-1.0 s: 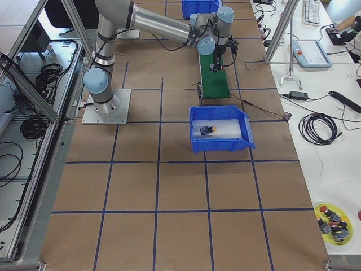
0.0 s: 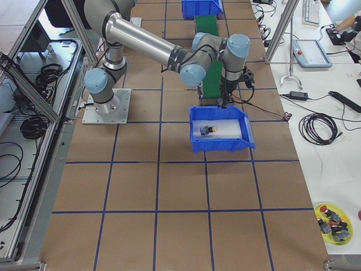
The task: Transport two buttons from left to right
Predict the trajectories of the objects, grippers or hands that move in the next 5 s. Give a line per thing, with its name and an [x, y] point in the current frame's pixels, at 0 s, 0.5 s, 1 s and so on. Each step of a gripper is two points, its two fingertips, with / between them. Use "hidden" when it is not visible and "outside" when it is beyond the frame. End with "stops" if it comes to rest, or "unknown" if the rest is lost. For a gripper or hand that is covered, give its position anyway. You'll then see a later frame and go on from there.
red-capped push button: [226, 102] [229, 117] [231, 127] stops
robot's right gripper: [223, 102]/[224, 109] [228, 119]/[231, 125] [228, 127]/[231, 133] [227, 127]/[229, 133] [226, 127]/[228, 133] [228, 122]/[233, 135] [230, 109]/[236, 122] [224, 68]/[231, 82] [204, 38]/[210, 51] [194, 37]/[194, 47] [194, 37]/[193, 46]

